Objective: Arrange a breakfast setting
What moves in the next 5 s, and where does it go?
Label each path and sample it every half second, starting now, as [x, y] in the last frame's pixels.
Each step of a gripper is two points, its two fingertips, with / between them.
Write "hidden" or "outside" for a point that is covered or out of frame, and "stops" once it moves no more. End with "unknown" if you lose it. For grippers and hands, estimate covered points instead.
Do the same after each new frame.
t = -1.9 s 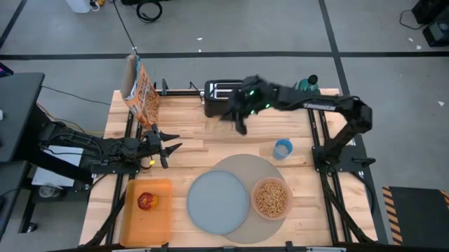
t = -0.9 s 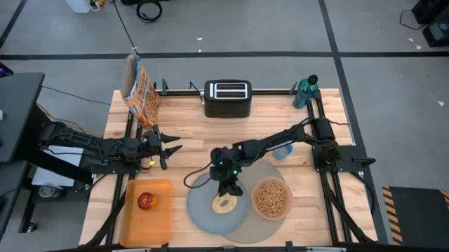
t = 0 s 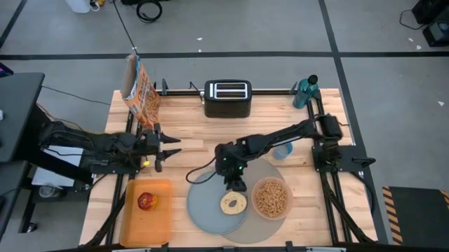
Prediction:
red apple: [147, 202] [147, 202] [147, 202] [147, 202] [147, 202] [147, 202] hidden hidden [149, 201] [165, 198] [192, 203]
robot's left gripper: [181, 141]/[182, 149] [161, 176]/[160, 183] [145, 197]/[147, 204] [132, 198]/[135, 206] [139, 198]/[141, 206] [141, 198]/[144, 205] [141, 198]/[144, 205] [141, 200]/[143, 204] [141, 201]/[141, 201] [154, 199]/[154, 199] [188, 201]/[188, 202]
robot's right gripper: [227, 192]/[225, 186] [228, 163]/[228, 155] [229, 154]/[231, 147] [228, 158]/[229, 150] [228, 160]/[229, 152] [229, 163]/[230, 154] [230, 164]/[230, 156] [229, 164]/[230, 156] [229, 164]/[230, 156] [229, 164]/[230, 156] [239, 168]/[240, 160]

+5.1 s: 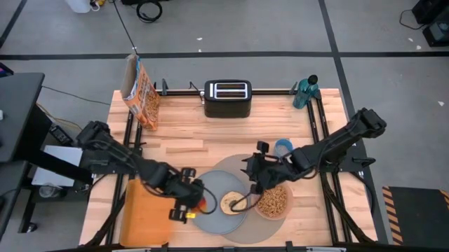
robot's left gripper: [192, 200]/[191, 200] [199, 200]/[199, 200] [200, 198]/[199, 200] [201, 195]/[199, 202] [211, 188]/[207, 196] [202, 174]/[200, 183] [197, 169]/[195, 177] stops
robot's right gripper: [241, 170]/[242, 161] [248, 175]/[250, 167] [250, 179]/[252, 171] [251, 179]/[253, 170] [253, 174]/[255, 166] [262, 145]/[266, 139] [281, 105]/[286, 101] [298, 79]/[304, 76] [305, 72]/[312, 68] [308, 75]/[315, 70] [307, 78]/[313, 73]

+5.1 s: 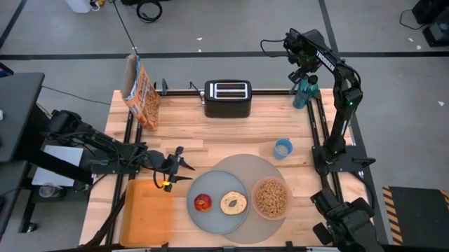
robot's right gripper: [307, 78]/[313, 73] [307, 78]/[313, 72] [307, 78]/[312, 73] [307, 77]/[312, 71] [306, 77]/[311, 72] [312, 82]/[317, 76] [313, 81]/[315, 77] [308, 82]/[309, 80] [307, 81]/[308, 80] [311, 79]/[311, 78] [311, 79]/[312, 79]

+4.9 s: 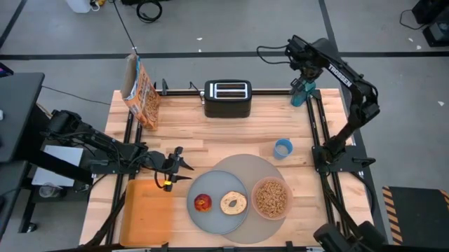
dark metal spoon: [304, 83] [304, 81] [305, 81] [305, 80] [303, 77] [289, 91] [256, 133] [253, 155] [251, 178] [248, 195] [249, 196]
robot's right gripper: [311, 79]/[312, 78] [312, 79]/[313, 79] [315, 76]/[316, 75] [316, 77]/[317, 76] [319, 73]/[320, 73] [300, 82]/[300, 81] [268, 120]/[268, 119] [249, 155]/[249, 154] [245, 175]/[245, 174] [247, 181]/[247, 180] [249, 179]/[248, 178]

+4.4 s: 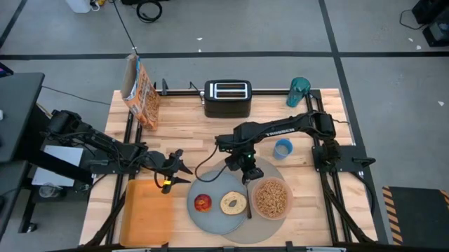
robot's left gripper: [193, 175]/[191, 182] [193, 175]/[191, 182] [193, 175]/[191, 182] [188, 164]/[187, 172] [183, 163]/[182, 169] [177, 157]/[176, 164] [174, 148]/[175, 155] [175, 154]/[174, 158] stops
robot's right gripper: [247, 180]/[247, 179] [249, 179]/[249, 178] [251, 174]/[250, 171] [249, 162]/[249, 159] [257, 150]/[257, 146] [277, 140]/[277, 138] [284, 138]/[284, 137] [280, 145]/[280, 144] stops

